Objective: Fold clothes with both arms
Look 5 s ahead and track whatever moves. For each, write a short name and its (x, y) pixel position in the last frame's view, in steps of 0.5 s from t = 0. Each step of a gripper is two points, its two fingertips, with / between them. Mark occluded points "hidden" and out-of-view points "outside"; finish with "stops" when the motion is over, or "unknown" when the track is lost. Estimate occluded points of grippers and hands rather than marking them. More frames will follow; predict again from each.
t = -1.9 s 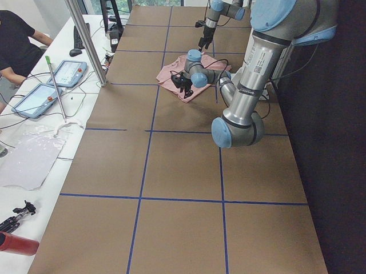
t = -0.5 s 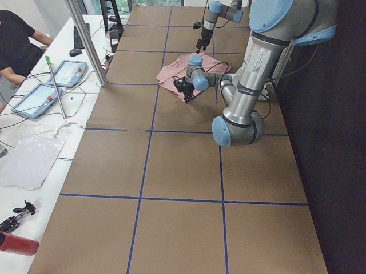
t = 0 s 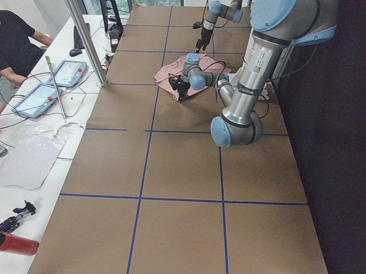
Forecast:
pink shirt: (189, 75) (181, 79) (173, 83) (165, 87) stops
robot's left gripper: (179, 100)/(179, 100) (155, 96)/(155, 96) (132, 97)/(132, 97) (135, 94)/(134, 89) (140, 95)/(139, 89) stops
robot's right gripper: (197, 54)/(203, 51) (196, 53)/(202, 51) (195, 54)/(201, 51) (198, 67)/(203, 64) (199, 75)/(204, 72) (197, 76)/(202, 73) (196, 76)/(200, 73) (196, 77)/(200, 74) (196, 77)/(200, 75) stops

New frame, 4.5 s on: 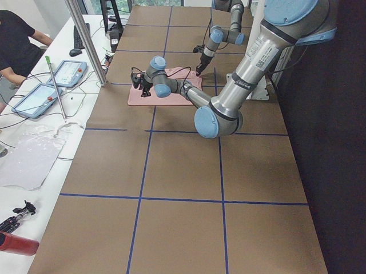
robot's left gripper: (142, 97)/(141, 90) (143, 95)/(141, 89) (151, 92)/(149, 85) (179, 90)/(176, 83) (200, 97)/(196, 91) (205, 102)/(200, 96) (208, 103)/(203, 98) (210, 104)/(206, 100) (208, 102)/(208, 102) (209, 96)/(209, 96) (209, 84)/(209, 84)
robot's right gripper: (197, 77)/(199, 76) (198, 76)/(198, 76) (200, 72)/(200, 72) (203, 71)/(203, 71) (203, 71)/(203, 71) (203, 71)/(203, 71) (203, 70)/(203, 70) (202, 70)/(202, 70) (202, 70)/(202, 70) (203, 68)/(203, 68) (204, 58)/(204, 58)

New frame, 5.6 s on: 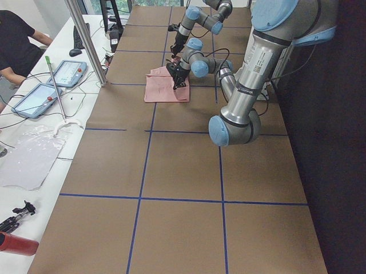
pink shirt: (168, 84) (166, 85) (164, 85) (161, 84) (159, 82) stops
robot's left gripper: (174, 89)/(174, 89) (159, 91)/(159, 91) (154, 92)/(154, 92) (139, 98)/(139, 97) (135, 100)/(134, 94) (140, 107)/(141, 100) (131, 141)/(136, 133) (130, 182)/(140, 168) (154, 202)/(162, 181) (156, 203)/(164, 182) (158, 203)/(166, 182)
robot's right gripper: (173, 59)/(173, 59) (160, 62)/(160, 62) (154, 65)/(154, 65) (145, 69)/(145, 69) (132, 57)/(136, 54) (138, 39)/(141, 34) (155, 21)/(155, 16) (171, 15)/(171, 11) (174, 12)/(174, 8) (176, 8)/(175, 4) (178, 5)/(177, 0)

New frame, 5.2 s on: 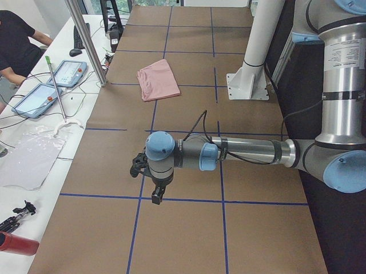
robot's left gripper: (160, 200)/(168, 180) (163, 199)/(169, 179) (165, 201)/(170, 180) (168, 198)/(170, 178) (169, 195)/(170, 175) (169, 194)/(170, 174) (169, 191)/(170, 170) (168, 182)/(170, 162) (169, 184)/(171, 164) (169, 191)/(170, 170) (169, 197)/(171, 176)

